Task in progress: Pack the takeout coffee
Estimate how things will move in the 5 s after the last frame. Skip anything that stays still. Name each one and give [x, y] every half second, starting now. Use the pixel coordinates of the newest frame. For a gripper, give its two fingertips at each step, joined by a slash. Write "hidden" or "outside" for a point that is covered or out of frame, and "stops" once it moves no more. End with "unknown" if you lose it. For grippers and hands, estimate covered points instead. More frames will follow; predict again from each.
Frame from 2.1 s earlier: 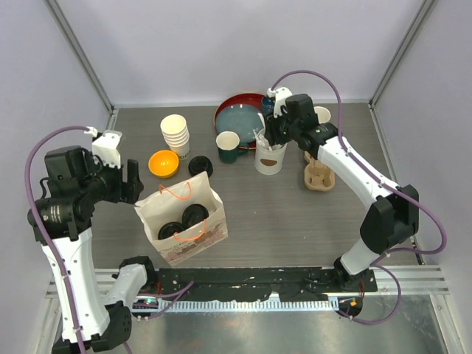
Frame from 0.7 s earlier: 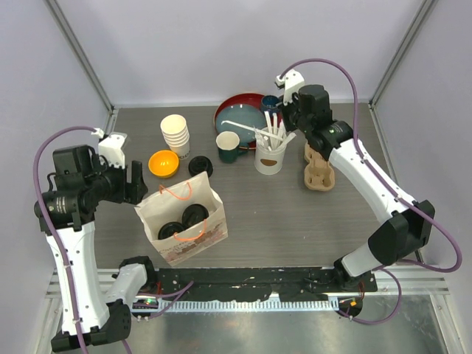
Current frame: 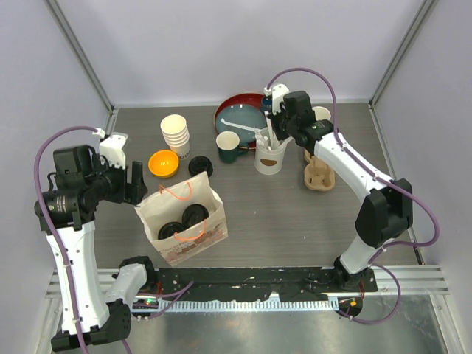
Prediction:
white paper-wrapped straw: [270, 140] [276, 137] [268, 114] [219, 165] [172, 204] [164, 207] stops
robot's right gripper: [274, 128]/[274, 128] [276, 119]/[276, 119] [302, 83]/[302, 83] [195, 174]/[195, 174] [168, 193]/[168, 192] [152, 214]/[154, 192] [186, 158]/[202, 130] [252, 123]/[268, 115] [262, 148]/[275, 139] [268, 148]/[275, 143] [272, 144]/[272, 144]

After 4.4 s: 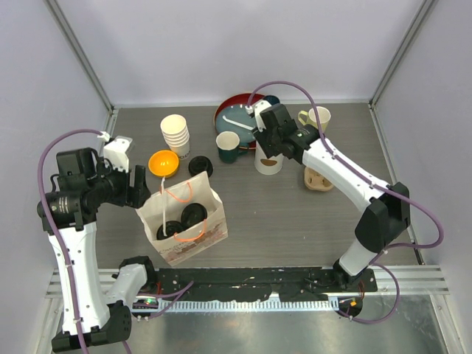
white paper-wrapped straw: hidden hidden [277, 134] [274, 119] [228, 160] [189, 202] [178, 188] [180, 184] [195, 193] hidden hidden
robot's left gripper: [128, 187]/[150, 193] [128, 187]/[150, 193] [128, 187]/[150, 193] [128, 187]/[150, 193] [128, 187]/[150, 193] [128, 187]/[150, 193] [131, 187]/[148, 192] [139, 186]/[157, 194] [143, 193]/[154, 198] stops
robot's right gripper: [267, 149]/[275, 143] [271, 145]/[272, 145] [278, 128]/[279, 128] [292, 114]/[292, 114] [257, 145]/[257, 145] [216, 186]/[216, 186] [199, 181]/[199, 181] [212, 178]/[212, 178] [230, 185]/[230, 185] [215, 183]/[215, 183] [213, 182]/[213, 181]

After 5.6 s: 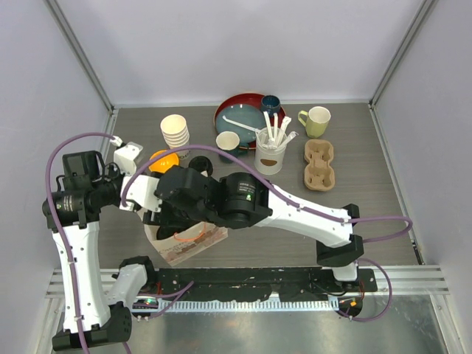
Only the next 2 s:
robot's left gripper: [140, 192]/[150, 197] [134, 187]/[150, 194] [115, 184]/[137, 186] [105, 182]/[129, 180] [106, 183]/[129, 180]
robot's right gripper: [163, 210]/[167, 188] [217, 153]/[234, 132] [314, 141]/[339, 140] [322, 155]/[345, 157] [328, 156]/[350, 160]

